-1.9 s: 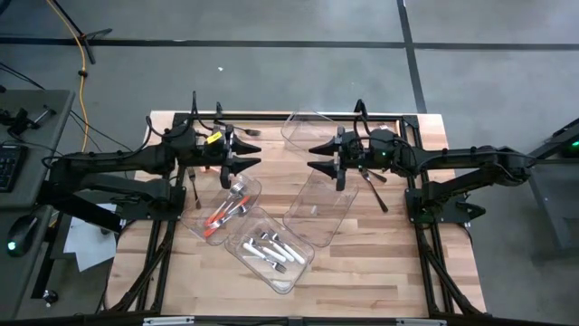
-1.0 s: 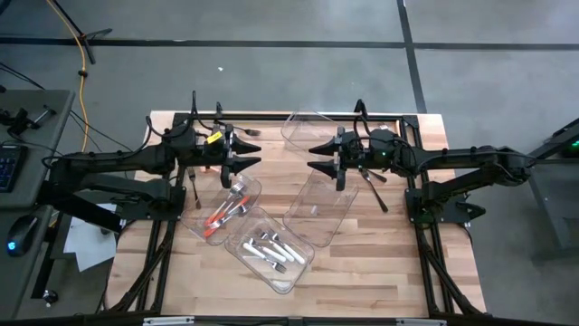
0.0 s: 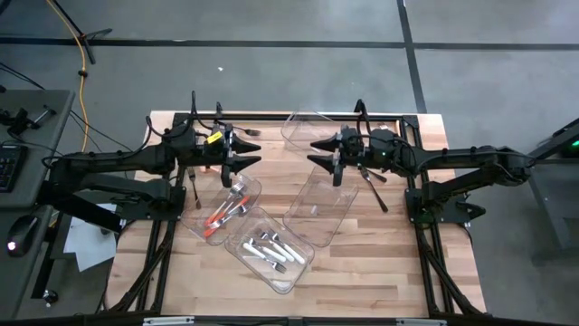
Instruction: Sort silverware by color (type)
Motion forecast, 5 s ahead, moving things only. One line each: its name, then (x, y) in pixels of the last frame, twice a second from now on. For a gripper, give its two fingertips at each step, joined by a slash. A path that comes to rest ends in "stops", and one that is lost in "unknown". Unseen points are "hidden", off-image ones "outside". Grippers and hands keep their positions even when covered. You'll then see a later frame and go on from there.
peach-handled fork: (200, 152) (200, 152) (200, 152) (200, 152) (200, 152) (200, 152) (200, 152) (200, 152) (200, 152) (205, 142) (212, 120)
robot's left gripper: (261, 148)/(261, 157) (261, 148)/(261, 157) (261, 148)/(261, 157) (261, 147)/(262, 155) (219, 121)/(227, 123) (196, 140)/(204, 139) (194, 146)/(202, 144) (196, 150)/(204, 149) (197, 152)/(201, 152) (198, 151)/(199, 151) (212, 123)/(213, 123)

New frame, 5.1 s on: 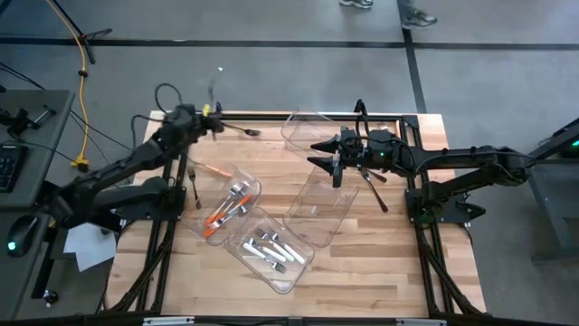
peach-handled fork: (213, 112) (230, 110) (245, 144) (260, 150) (274, 156) (286, 159) (287, 158) (305, 155) (333, 148) (331, 158) (320, 193)
robot's left gripper: (216, 113)/(217, 113) (235, 109)/(236, 111) (251, 146)/(251, 148) (262, 155)/(262, 157) (278, 159)/(278, 161) (290, 162)/(290, 164) (290, 161)/(290, 164) (272, 152)/(273, 159) (241, 138)/(242, 146) stops
robot's right gripper: (308, 158)/(310, 147) (308, 158)/(310, 148) (308, 156)/(309, 146) (307, 162)/(308, 150) (293, 158)/(294, 149) (281, 158)/(282, 149) (281, 154)/(281, 153) (301, 151)/(301, 151) (330, 143)/(330, 142) (328, 154)/(328, 153) (318, 190)/(319, 190)

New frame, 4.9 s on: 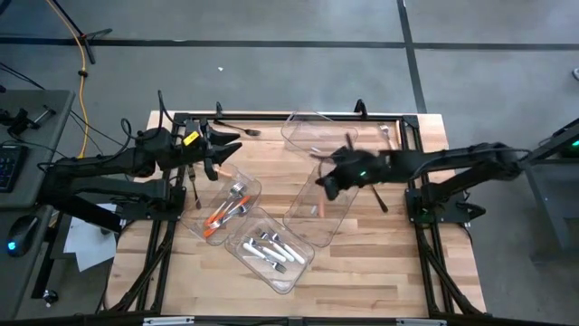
peach-handled fork: (320, 190) (320, 200) (318, 206) (317, 209) stops
robot's right gripper: (318, 181)/(318, 180) (318, 191)/(319, 191) (318, 192)/(319, 192) (314, 198)/(315, 198) (317, 196)/(318, 196) (319, 200)/(319, 200) (318, 200)/(321, 200) (316, 202)/(322, 202) (326, 189)/(331, 186) (328, 141)/(331, 133) (327, 130)/(331, 122)

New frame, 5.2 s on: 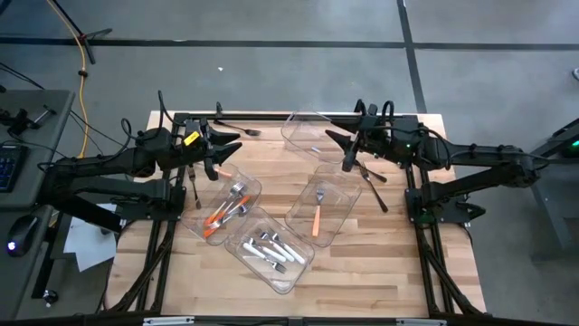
robot's right gripper: (327, 130)/(331, 122) (327, 130)/(331, 124) (369, 125)/(376, 125) (379, 136)/(386, 136) (385, 141)/(392, 140) (385, 144)/(392, 143) (383, 154)/(389, 151) (384, 150)/(391, 148) (384, 148)/(391, 147) (386, 151)/(392, 149) (384, 155)/(390, 153)

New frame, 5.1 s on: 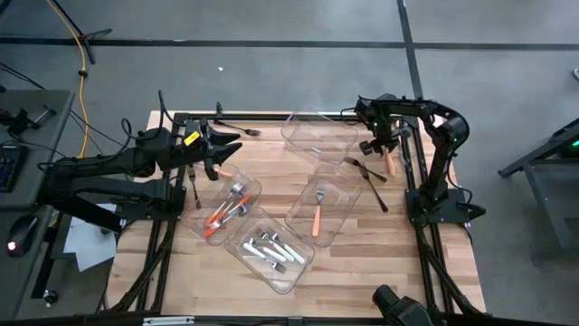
peach-handled fork: (386, 154) (379, 158) (379, 158) (378, 158) (377, 156) (373, 146) (357, 132) (329, 144) (321, 153) (325, 170) (325, 198)
robot's left gripper: (240, 136)/(242, 143) (240, 136)/(242, 143) (240, 136)/(242, 143) (240, 136)/(242, 143) (240, 136)/(242, 143) (240, 136)/(242, 143) (240, 136)/(242, 143) (246, 138)/(246, 145) (253, 145)/(253, 153) stops
robot's right gripper: (384, 156)/(390, 153) (378, 158)/(384, 156) (375, 154)/(382, 153) (376, 154)/(379, 153) (376, 153)/(377, 153) (379, 142)/(380, 142) (363, 121)/(363, 121) (326, 142)/(326, 142) (319, 148)/(319, 148) (321, 162)/(321, 162) (324, 193)/(325, 193)

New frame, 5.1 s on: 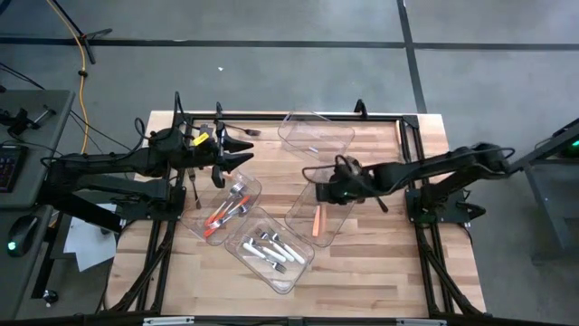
peach-handled fork: (325, 204) (321, 214) (322, 216) (322, 217) stops
robot's left gripper: (254, 146)/(254, 154) (254, 146)/(254, 154) (254, 147)/(254, 155) (254, 147)/(254, 155) (254, 147)/(254, 155) (254, 147)/(254, 155) (254, 147)/(254, 155) (254, 146)/(254, 154) (254, 146)/(254, 154) (254, 146)/(254, 154) (233, 118)/(239, 123)
robot's right gripper: (324, 198)/(324, 198) (321, 204)/(321, 204) (321, 207)/(323, 207) (320, 209)/(322, 209) (319, 208)/(324, 210) (322, 203)/(329, 204) (333, 155)/(338, 152) (330, 140)/(333, 132) (327, 147)/(330, 138) (327, 157)/(327, 148) (327, 152)/(328, 144)

